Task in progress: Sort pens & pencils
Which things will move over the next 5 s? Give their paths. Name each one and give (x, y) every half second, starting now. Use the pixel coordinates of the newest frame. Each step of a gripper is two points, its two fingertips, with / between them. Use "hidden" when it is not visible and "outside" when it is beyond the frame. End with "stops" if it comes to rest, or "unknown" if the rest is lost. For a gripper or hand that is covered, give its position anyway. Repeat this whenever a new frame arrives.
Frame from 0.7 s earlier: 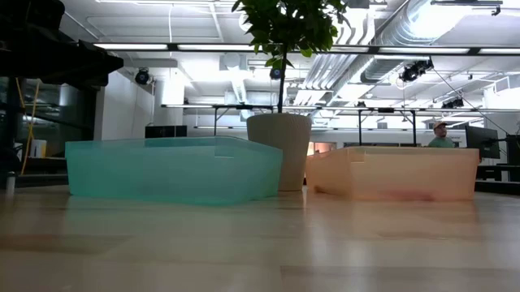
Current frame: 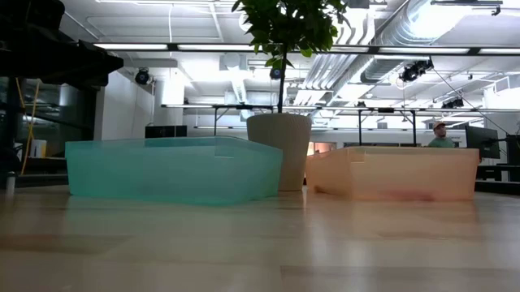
robot's right gripper: outside outside outside outside outside outside outside/(495, 30) outside/(502, 85) (496, 109)/(475, 111) (486, 108)/(467, 111) (487, 109)/(468, 111)

